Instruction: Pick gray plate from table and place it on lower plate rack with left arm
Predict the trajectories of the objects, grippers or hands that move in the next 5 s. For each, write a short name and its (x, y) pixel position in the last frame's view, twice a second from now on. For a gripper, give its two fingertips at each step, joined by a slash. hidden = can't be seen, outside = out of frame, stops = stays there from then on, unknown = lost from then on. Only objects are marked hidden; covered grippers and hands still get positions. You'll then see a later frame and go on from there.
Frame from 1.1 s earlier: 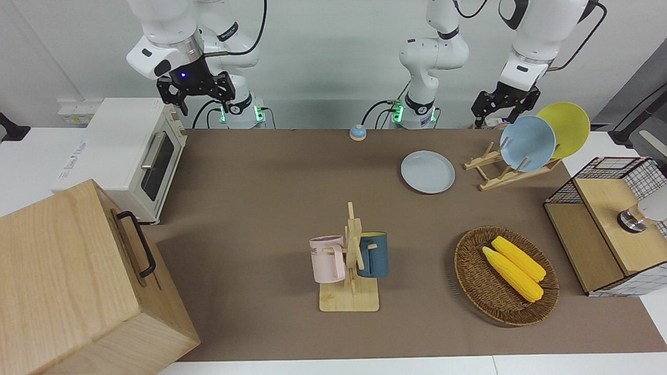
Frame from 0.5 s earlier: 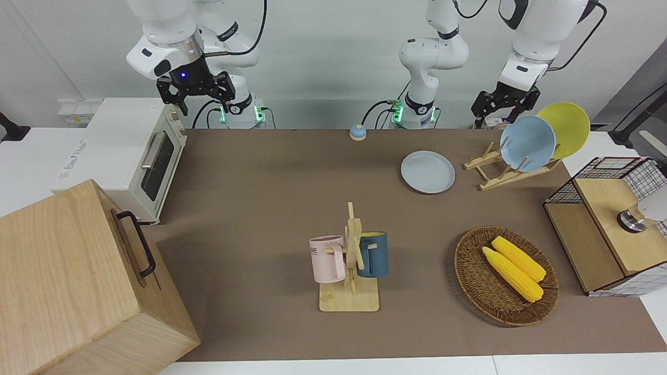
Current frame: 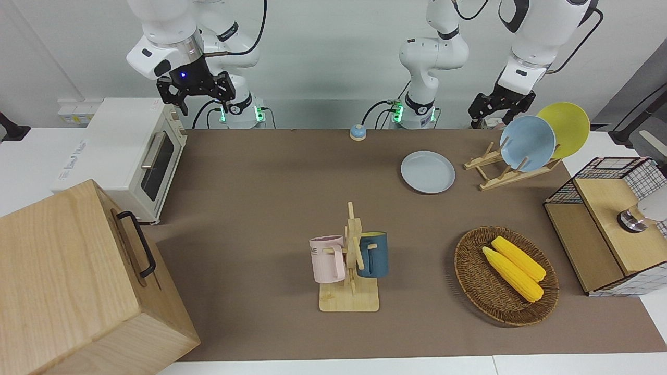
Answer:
gray plate: (427, 172) (427, 172) (427, 172) (427, 172) (427, 172) (426, 174) (439, 168) (457, 161) (475, 153) (497, 144) (514, 145)
right gripper: (474, 128)/(504, 125) (461, 151)/(489, 146) (453, 158)/(473, 157) (445, 164)/(458, 167) (438, 171)/(443, 177) (440, 169)/(445, 174) (455, 159)/(459, 163) (473, 146)/(477, 150) (491, 134)/(495, 137) (505, 126)/(509, 129) (520, 125)/(524, 127)

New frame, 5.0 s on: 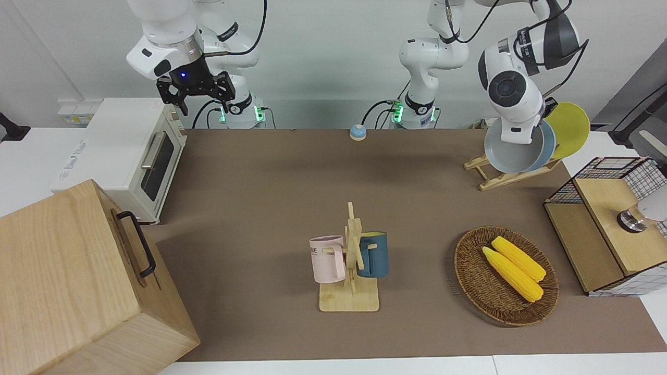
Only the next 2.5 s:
gray plate: (514, 145) (506, 155) (499, 156) stops
right gripper: (520, 125)/(524, 127) (513, 134)/(517, 136) (507, 136)/(511, 138) (495, 139)/(505, 140) (472, 144)/(496, 140) (467, 131)/(499, 122)

